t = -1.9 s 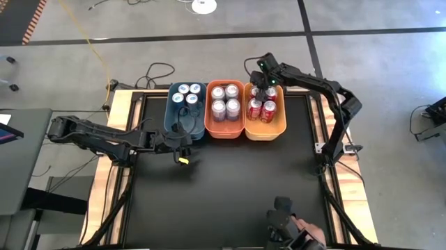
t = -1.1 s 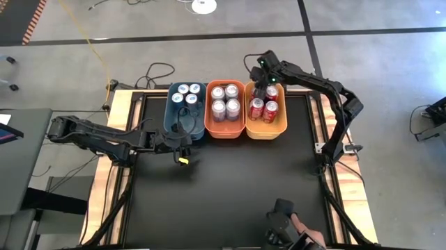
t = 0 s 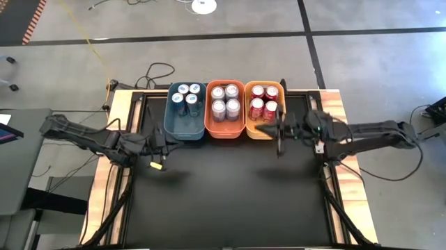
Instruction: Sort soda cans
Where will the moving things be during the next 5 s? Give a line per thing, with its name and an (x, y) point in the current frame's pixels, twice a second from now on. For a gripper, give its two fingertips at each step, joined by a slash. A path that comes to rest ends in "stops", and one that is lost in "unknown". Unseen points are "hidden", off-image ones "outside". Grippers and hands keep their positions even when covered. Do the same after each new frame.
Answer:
left gripper: (184, 144)/(184, 143) (189, 160)/(189, 158) (182, 159)/(182, 158) (174, 159)/(174, 157) (167, 158)/(167, 157) (172, 155)/(172, 153) (172, 154)/(172, 152) (172, 153)/(172, 151) stops
right gripper: (255, 128)/(255, 126) (254, 154)/(254, 153) (262, 153)/(262, 152) (271, 153)/(271, 151) (280, 152)/(280, 151) (278, 148)/(278, 146) (281, 147)/(281, 145) (285, 144)/(285, 143) (282, 143)/(282, 142) stops

